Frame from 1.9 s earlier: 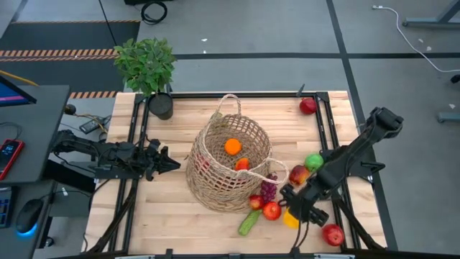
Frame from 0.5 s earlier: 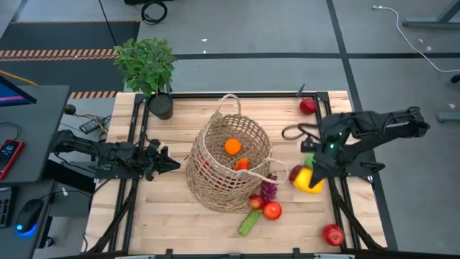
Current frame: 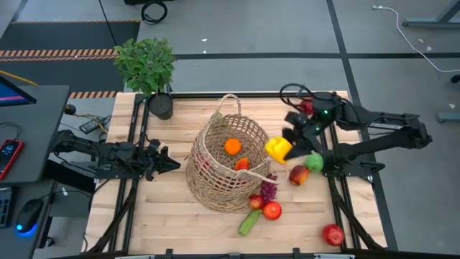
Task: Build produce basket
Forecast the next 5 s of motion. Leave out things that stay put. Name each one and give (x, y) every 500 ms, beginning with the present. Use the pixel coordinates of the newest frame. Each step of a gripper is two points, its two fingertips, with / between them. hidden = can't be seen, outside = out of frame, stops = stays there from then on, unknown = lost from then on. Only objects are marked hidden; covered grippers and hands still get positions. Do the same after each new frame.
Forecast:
yellow bell pepper: (279, 150) (259, 124) (249, 109) (236, 125) (223, 135) (221, 146) (220, 154) (221, 156) stops
right gripper: (282, 138)/(283, 159) (260, 114)/(258, 137) (253, 98)/(249, 119) (239, 114)/(238, 135) (225, 126)/(227, 145) (221, 138)/(227, 155) (222, 142)/(229, 158) (229, 134)/(233, 153) (235, 127)/(237, 148) (249, 125)/(255, 146) (251, 146)/(263, 166)

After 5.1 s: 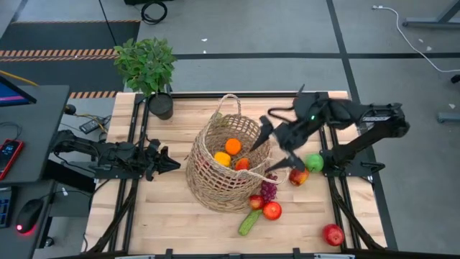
orange-red apple: (272, 211) (272, 211) (272, 211) (272, 211) (272, 211) (272, 211) (272, 210) (273, 209) (275, 209) (273, 215) (267, 235)
right gripper: (250, 151)/(264, 171) (248, 192)/(260, 216) (259, 224)/(267, 248) (274, 219)/(278, 240) (275, 210)/(276, 231) (270, 202)/(269, 223) (270, 200)/(269, 220) (271, 200)/(271, 219) (273, 199)/(272, 219) (273, 205)/(272, 225) (260, 224)/(268, 248)

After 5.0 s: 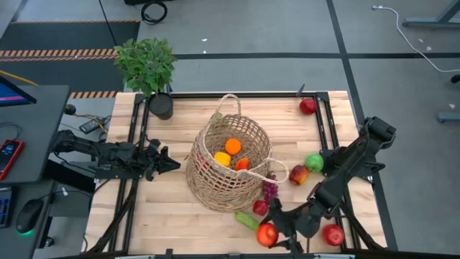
orange-red apple: (267, 235) (253, 216) (247, 179) (242, 160) (240, 142) (244, 134) (253, 132) (238, 145) (233, 131) (229, 117) (231, 119)
right gripper: (260, 224)/(268, 248) (248, 200)/(256, 233) (243, 162)/(247, 197) (237, 144)/(240, 176) (235, 128)/(236, 155) (239, 123)/(239, 145) (250, 122)/(246, 142) (241, 135)/(234, 151) (236, 119)/(232, 134) (231, 104)/(230, 117) (222, 108)/(239, 132)

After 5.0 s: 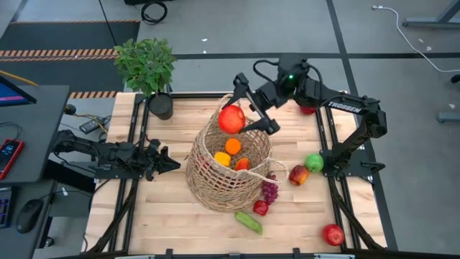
orange-red apple: (231, 119) (220, 95) (230, 124) (233, 138) (234, 144) (229, 149) (229, 153) (238, 151) stops
right gripper: (222, 108)/(239, 132) (216, 82)/(219, 109) (223, 113)/(230, 138) (230, 128)/(231, 148) (232, 133)/(228, 152) (230, 140)/(226, 157) (231, 142)/(227, 161) (225, 145)/(221, 160) (231, 141)/(231, 151) (262, 119)/(258, 131) (280, 112)/(277, 115)

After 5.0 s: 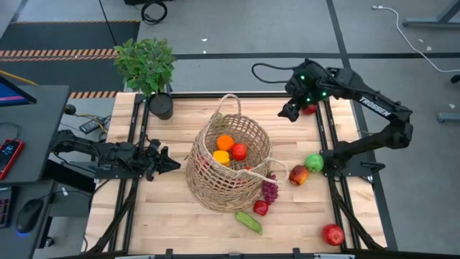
right gripper: (280, 112)/(277, 115) (294, 124)/(291, 134) (301, 150)/(299, 162) (309, 164)/(312, 178) (305, 166)/(319, 180) (304, 182)/(323, 194) (301, 188)/(321, 199) (297, 178)/(316, 189) (293, 175)/(311, 185) (292, 171)/(309, 183) (293, 170)/(307, 183)

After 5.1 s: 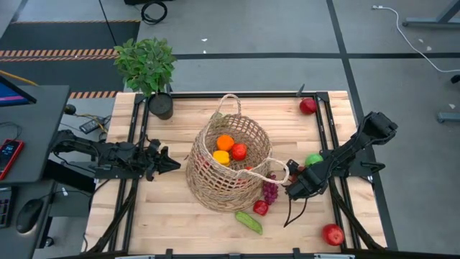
red and yellow mango: (298, 176) (298, 178) hidden (317, 202) (297, 174) (263, 136) (243, 126) (233, 121) (227, 118) (233, 127) (239, 135)
right gripper: (293, 170)/(306, 183) (293, 175)/(307, 188) (302, 190)/(318, 203) (307, 194)/(327, 210) (285, 162)/(305, 184) (255, 124)/(265, 149) (239, 115)/(238, 139) (231, 112)/(226, 127) (226, 111)/(218, 120) (232, 118)/(225, 132) (237, 125)/(233, 144)

